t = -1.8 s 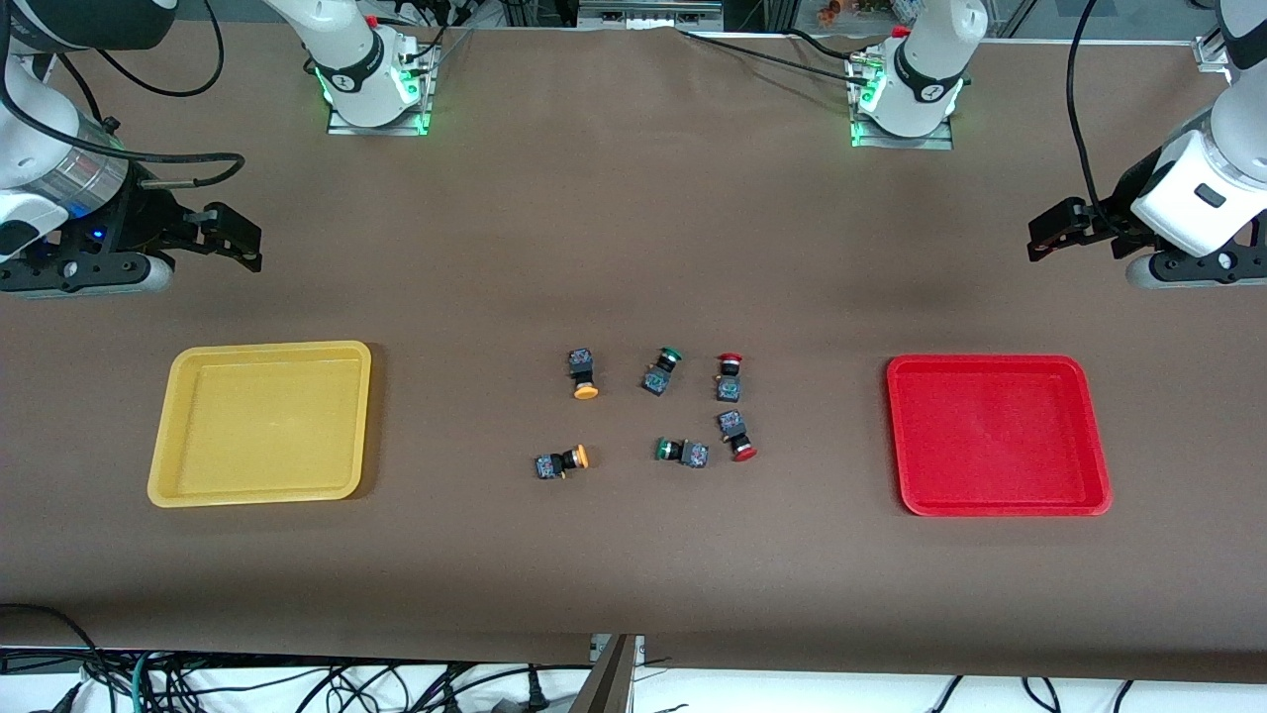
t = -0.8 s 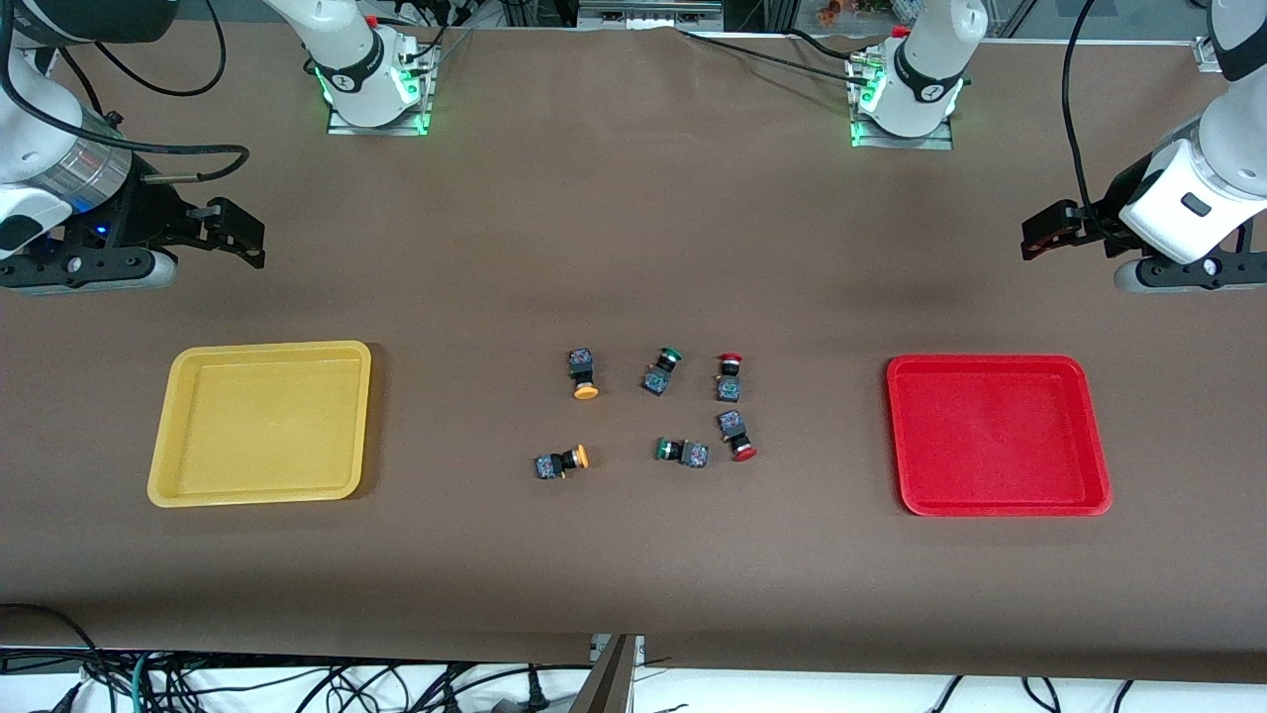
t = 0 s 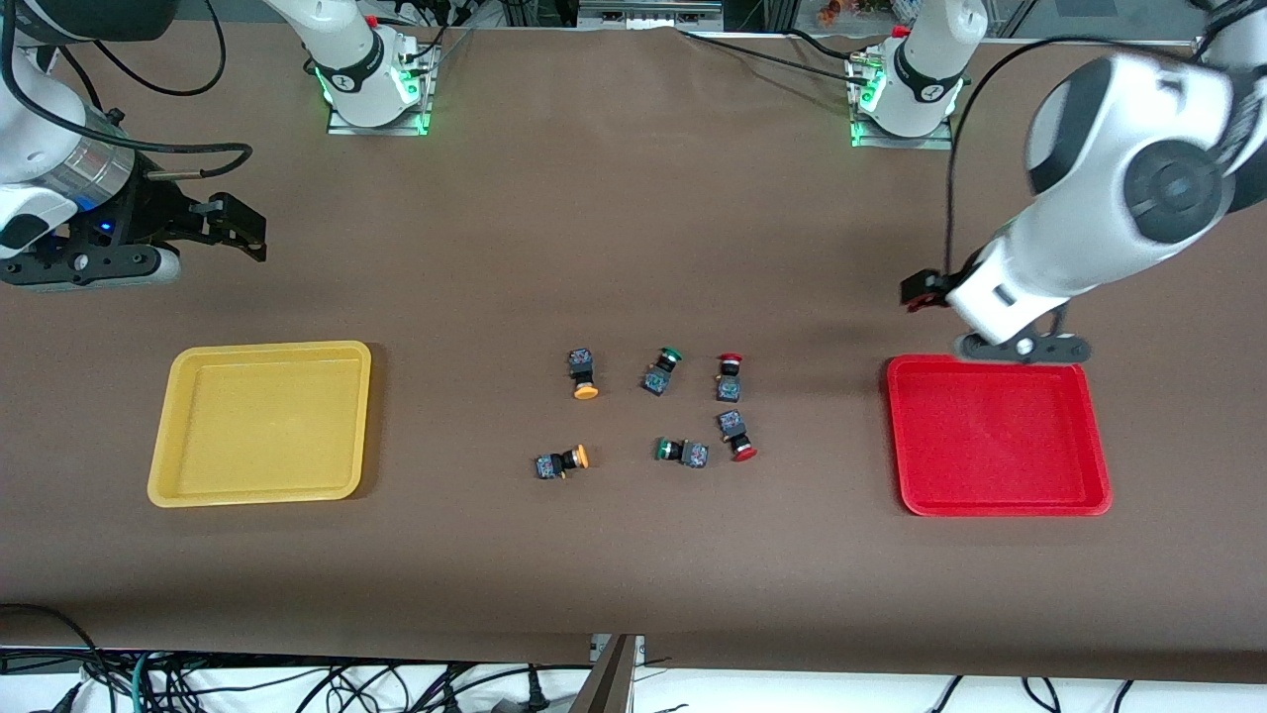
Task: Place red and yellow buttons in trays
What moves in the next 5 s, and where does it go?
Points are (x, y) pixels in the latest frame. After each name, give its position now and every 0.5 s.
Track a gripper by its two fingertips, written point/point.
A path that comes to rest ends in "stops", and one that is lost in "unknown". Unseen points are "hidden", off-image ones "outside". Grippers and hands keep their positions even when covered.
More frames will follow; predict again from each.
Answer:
yellow push button: (582, 374) (582, 374) (582, 374) (582, 374) (582, 374) (579, 375) (576, 376) (574, 376) hidden hidden (323, 422)
robot's left gripper: (910, 306)/(979, 309) (779, 370)/(839, 363) (709, 399)/(764, 386) (696, 413)/(749, 402) (707, 436)/(756, 422) (720, 443)/(743, 436) (752, 448)/(774, 441) (876, 451)/(902, 450) (955, 450)/(980, 455) (932, 445)/(966, 452) (896, 419)/(954, 434)
robot's right gripper: (179, 262)/(259, 256) (181, 261)/(261, 256) (233, 269)/(309, 262) (357, 320)/(423, 314) (508, 361)/(563, 358) (553, 358)/(604, 355) (556, 369)/(598, 366) (537, 378)/(560, 378) (368, 419)/(394, 411) (286, 419)/(310, 410) (285, 431)/(335, 414)

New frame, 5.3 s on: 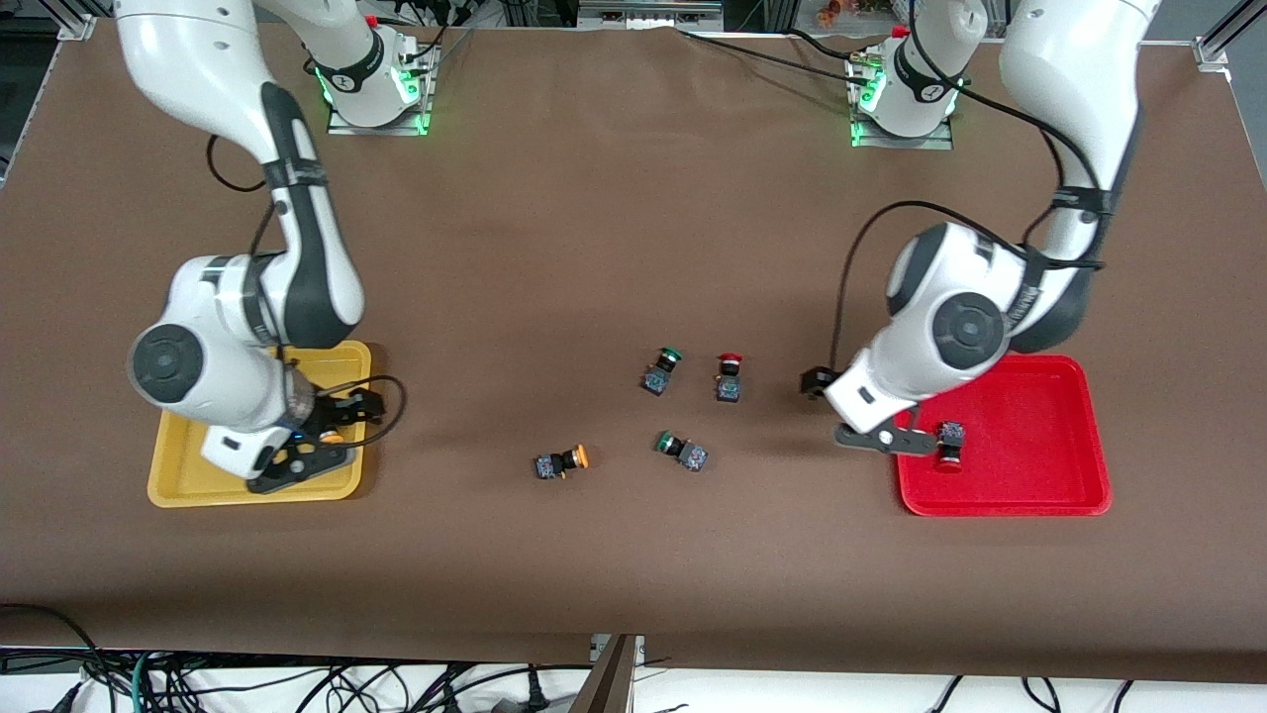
yellow push button: (560, 463) (560, 463) (560, 463) (560, 463) (560, 463) (560, 466) (544, 471) (433, 455) (306, 435) (287, 434) (287, 434)
red push button: (729, 378) hidden hidden hidden hidden hidden hidden (1026, 422) stops
robot's left gripper: (810, 393)/(868, 400) (707, 376)/(761, 376) (695, 380)/(746, 379) (709, 385)/(738, 384) (744, 380)/(768, 379) (897, 401)/(926, 404) (1015, 421)/(1041, 428) (1012, 423)/(1035, 432) (1003, 423)/(1056, 444) (1009, 380)/(1077, 400) (1049, 299)/(1130, 314)
robot's right gripper: (319, 439)/(375, 420) (391, 449)/(445, 422) (461, 445)/(507, 411) (511, 477)/(542, 431) (532, 491)/(558, 444) (543, 491)/(566, 449) (542, 485)/(556, 463) (411, 484)/(428, 461) (269, 453)/(287, 432) (235, 459)/(283, 422) (258, 392)/(325, 376)

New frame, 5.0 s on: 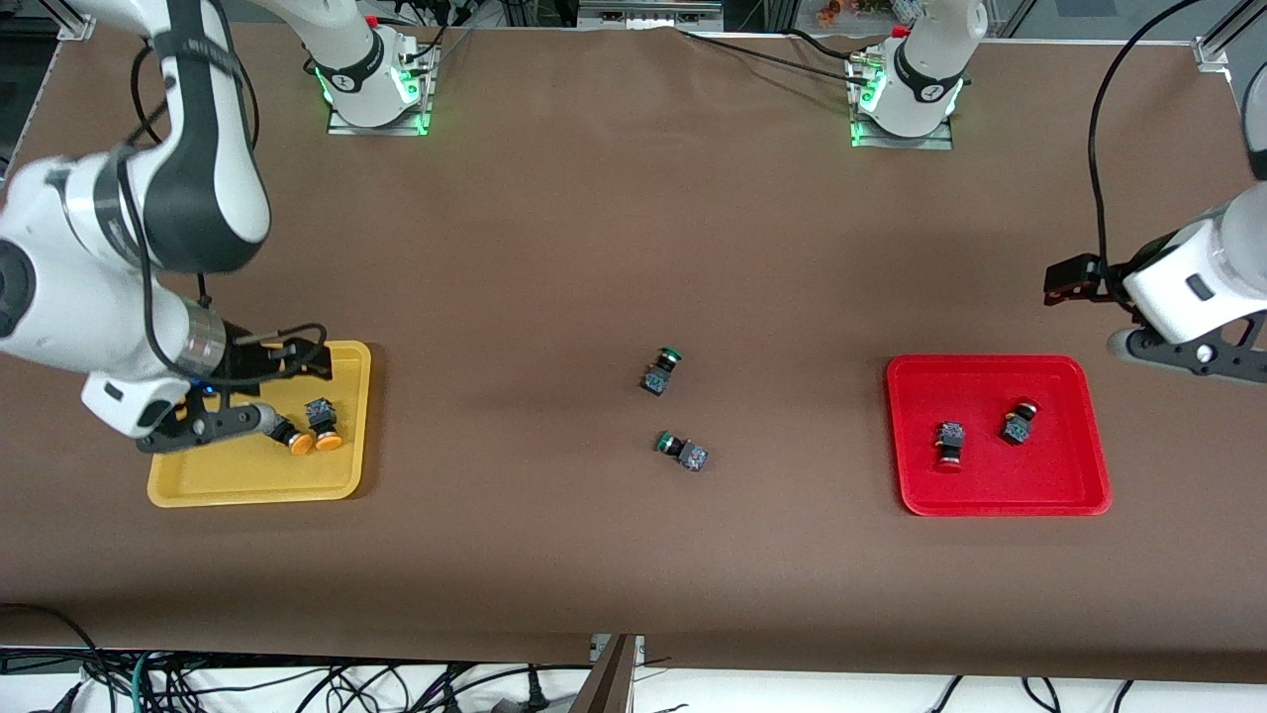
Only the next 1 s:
robot's left gripper: (1050, 297)/(1131, 312) (1063, 259)/(1147, 266) (1060, 266)/(1141, 269)
robot's right gripper: (257, 388)/(324, 373) (189, 268)/(267, 259) (167, 240)/(246, 233)

